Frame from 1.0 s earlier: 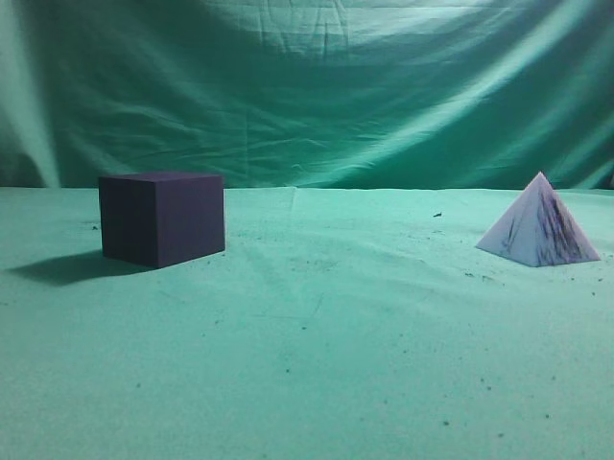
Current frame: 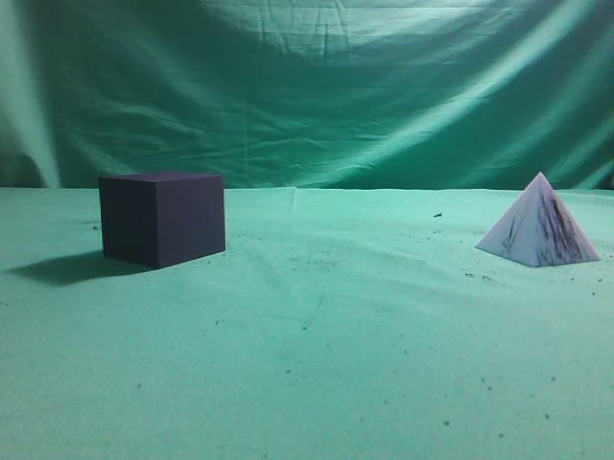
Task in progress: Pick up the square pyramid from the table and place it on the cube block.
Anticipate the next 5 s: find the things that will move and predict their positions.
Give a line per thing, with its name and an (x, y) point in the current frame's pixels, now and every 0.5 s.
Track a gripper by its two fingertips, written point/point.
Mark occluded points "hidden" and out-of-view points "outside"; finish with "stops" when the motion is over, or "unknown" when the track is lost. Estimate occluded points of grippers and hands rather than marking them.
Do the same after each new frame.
white marbled square pyramid: (539, 228) (539, 228) (539, 228) (539, 228) (539, 228) (536, 228) (524, 222) (501, 182) (373, 5) (156, 49) (160, 119)
black two-finger gripper: outside outside outside (579, 51)/(612, 46) (506, 145)/(597, 139) (480, 236)/(579, 225) (495, 256)/(574, 246) (476, 212)/(547, 203) (344, 26)/(410, 23) (126, 70)/(207, 75) (133, 147)/(210, 142)

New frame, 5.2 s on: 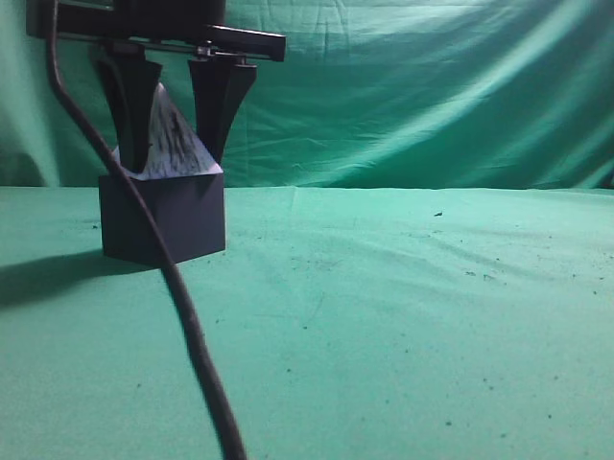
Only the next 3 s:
black two-finger gripper: (135, 172)/(211, 164) (104, 155)/(229, 145) outside outside outside outside outside

